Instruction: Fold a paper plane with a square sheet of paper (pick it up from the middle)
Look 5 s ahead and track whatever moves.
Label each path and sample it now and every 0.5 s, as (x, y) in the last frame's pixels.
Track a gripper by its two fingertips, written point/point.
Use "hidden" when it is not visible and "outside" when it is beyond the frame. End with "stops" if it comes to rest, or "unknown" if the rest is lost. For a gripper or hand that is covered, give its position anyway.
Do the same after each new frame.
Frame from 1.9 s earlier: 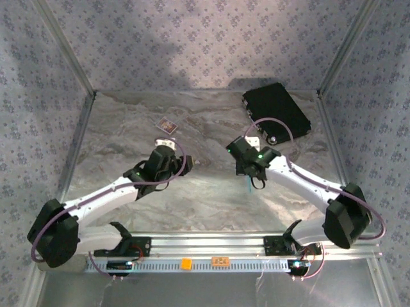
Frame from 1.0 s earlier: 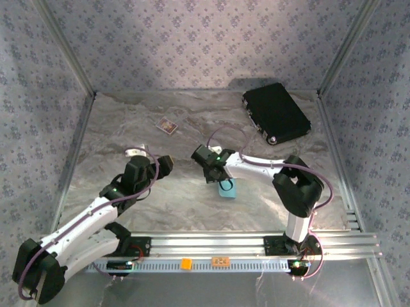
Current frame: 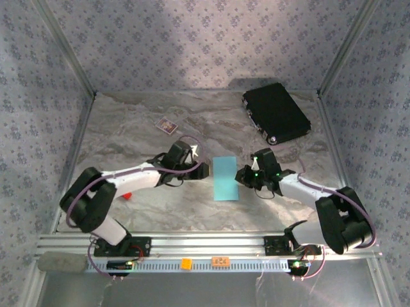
light blue paper sheet: (225, 178) (225, 178) (225, 178) (225, 177) (224, 177) (224, 176) (223, 176) (217, 173) stops
robot's left gripper: (200, 173)/(208, 172) (210, 179)/(218, 178) (210, 182)/(218, 181) (211, 183)/(217, 182) (212, 183)/(216, 182) (213, 183)/(217, 182) (213, 180)/(214, 180) (208, 179)/(208, 179) stops
robot's right gripper: (235, 178)/(237, 179) (232, 181)/(232, 181) (233, 183)/(233, 184) (232, 183)/(233, 183) (231, 182)/(232, 183) (230, 182)/(231, 182) (229, 181)/(231, 182) (227, 177)/(234, 179) (210, 192)/(220, 184) (206, 201)/(212, 189) (209, 195)/(212, 189)

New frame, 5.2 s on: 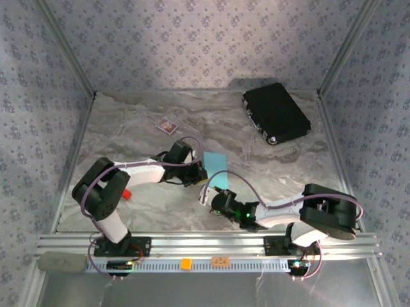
robot's left gripper: (208, 179)/(208, 179) (208, 179)/(208, 179) (208, 179)/(208, 179) (201, 181)/(207, 177) (191, 175)/(200, 171) (189, 170)/(195, 168) (203, 167)/(205, 166) (207, 173)/(208, 173) stops
robot's right gripper: (210, 194)/(213, 190) (209, 193)/(212, 189) (210, 191)/(210, 190) (211, 190)/(211, 190) (210, 186)/(211, 186) (206, 188)/(207, 188) (207, 192)/(208, 192) (208, 192)/(209, 192) (217, 186)/(217, 186) stops

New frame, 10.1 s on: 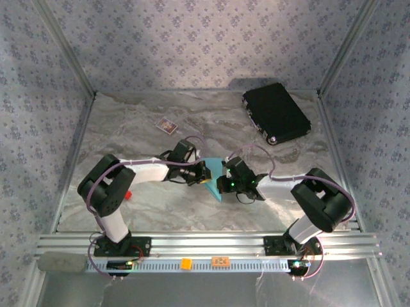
robot's right gripper: (219, 183)/(219, 183) (219, 183)/(219, 183) (219, 183)/(219, 183) (217, 177)/(223, 177) (210, 190)/(210, 190) (210, 194)/(211, 194) (213, 195)/(213, 195) (218, 201)/(218, 201) (218, 193)/(218, 193) stops

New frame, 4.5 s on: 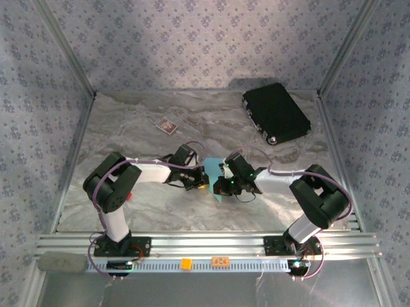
robot's left gripper: (209, 185)/(209, 185) (208, 179)/(209, 179) (211, 188)/(211, 188) (207, 185)/(207, 185) (201, 179)/(201, 179) (196, 175)/(197, 175) (202, 172)/(203, 172) (202, 177)/(202, 177) stops
robot's right gripper: (214, 191)/(214, 191) (215, 192)/(216, 192) (215, 192)/(215, 192) (214, 191)/(215, 191) (214, 191)/(215, 191) (214, 191)/(214, 191) (214, 191)/(215, 191) (213, 189)/(213, 189) (204, 187)/(205, 187) (218, 200)/(219, 200) (222, 194)/(223, 194)

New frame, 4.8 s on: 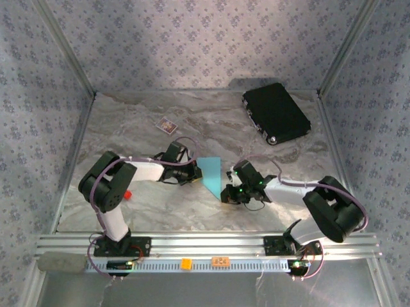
robot's left gripper: (202, 177)/(202, 177) (198, 181)/(200, 180) (189, 175)/(194, 172) (189, 176)/(194, 173) (189, 176)/(195, 172) (189, 176)/(198, 170) (192, 175)/(201, 170) (200, 170)/(202, 169) stops
robot's right gripper: (221, 200)/(222, 200) (222, 186)/(226, 187) (215, 184)/(221, 185) (215, 179)/(222, 180) (215, 186)/(217, 186) (218, 184)/(218, 184) (219, 183)/(220, 184) (220, 183)/(223, 183) (215, 184)/(222, 182) (208, 195)/(214, 189) (211, 192)/(215, 187)

